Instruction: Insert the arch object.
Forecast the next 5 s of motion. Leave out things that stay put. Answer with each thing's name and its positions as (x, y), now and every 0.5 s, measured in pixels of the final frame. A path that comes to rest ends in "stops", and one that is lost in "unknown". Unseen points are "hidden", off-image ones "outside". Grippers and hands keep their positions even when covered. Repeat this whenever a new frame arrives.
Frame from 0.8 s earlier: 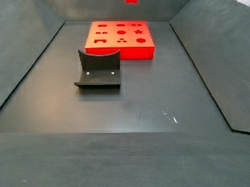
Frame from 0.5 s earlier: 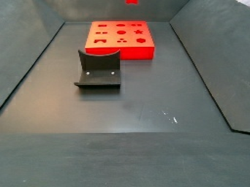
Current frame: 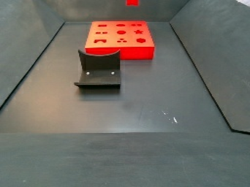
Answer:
red arch peg: (132, 3) (126, 3) (122, 5) (117, 7) (108, 8) (101, 10) (96, 14) (90, 17) (90, 18) (92, 19) (94, 19)

